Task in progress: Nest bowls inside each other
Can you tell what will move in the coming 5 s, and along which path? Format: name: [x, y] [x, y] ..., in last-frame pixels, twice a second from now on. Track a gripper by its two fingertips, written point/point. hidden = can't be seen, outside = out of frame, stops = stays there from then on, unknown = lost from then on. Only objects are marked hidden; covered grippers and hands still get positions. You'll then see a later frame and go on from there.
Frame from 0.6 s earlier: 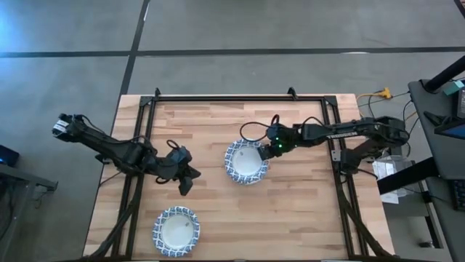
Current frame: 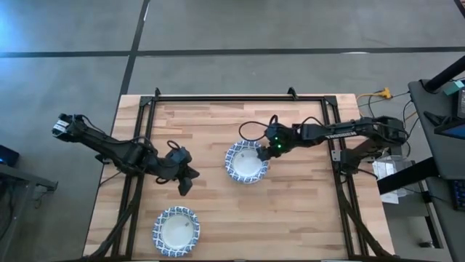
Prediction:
blue patterned bowl: [176, 231] [176, 231] [176, 231] [176, 231] [177, 231] [195, 216] [236, 171] [246, 161] stops
robot's left gripper: [200, 175]/[200, 175] [182, 191]/[182, 191] [173, 205]/[173, 206] [174, 205]/[175, 214] [173, 213]/[173, 215] [185, 208]/[185, 208] [227, 150]/[227, 150] [237, 149]/[237, 149] [233, 149]/[235, 149] [235, 143]/[240, 147] [259, 157]/[259, 161]
robot's right gripper: [258, 157]/[263, 156] [264, 157]/[269, 155] [267, 162]/[272, 159] [267, 165]/[273, 162] [267, 167]/[273, 163] [272, 176]/[276, 171] [285, 188]/[290, 181] [291, 188]/[295, 181] [295, 188]/[298, 181] [286, 183]/[288, 176] [278, 165]/[273, 158]

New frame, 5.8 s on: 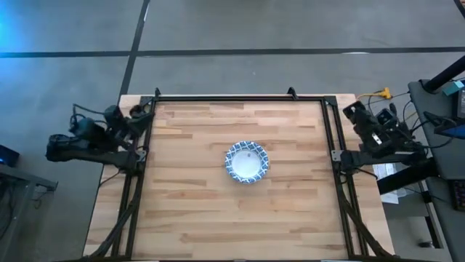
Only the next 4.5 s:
robot's left gripper: [165, 117]/[165, 118] [177, 138]/[177, 138] [186, 156]/[186, 156] [189, 159]/[189, 159] stops
robot's right gripper: [357, 109]/[357, 109] [309, 137]/[309, 137] [296, 148]/[296, 148] [292, 165]/[292, 165] stops

